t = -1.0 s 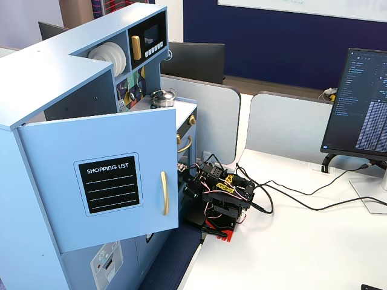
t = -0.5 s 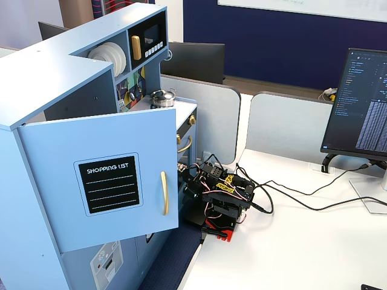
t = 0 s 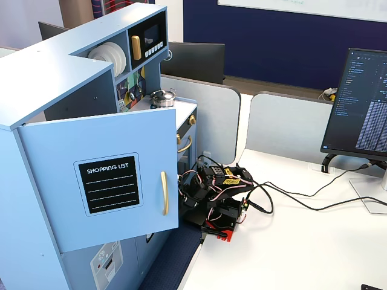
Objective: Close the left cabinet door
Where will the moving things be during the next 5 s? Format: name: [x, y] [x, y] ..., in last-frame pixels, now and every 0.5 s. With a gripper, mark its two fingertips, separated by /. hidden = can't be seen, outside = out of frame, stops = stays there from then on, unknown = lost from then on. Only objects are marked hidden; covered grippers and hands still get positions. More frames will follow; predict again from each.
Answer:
blue cabinet door with shopping list: [107, 178] [107, 178] [107, 178] [107, 178] [106, 175] [97, 166] [88, 160] [82, 158] [79, 156] stops
black robot gripper: [171, 213]/[177, 219] [184, 234]/[193, 239] [192, 243]/[201, 248] [187, 256]/[196, 261] [167, 255]/[175, 261] [131, 226]/[137, 233] [123, 204]/[127, 211] [137, 196]/[139, 201] [161, 198]/[163, 203] [179, 201]/[182, 205] [180, 201]/[183, 204]

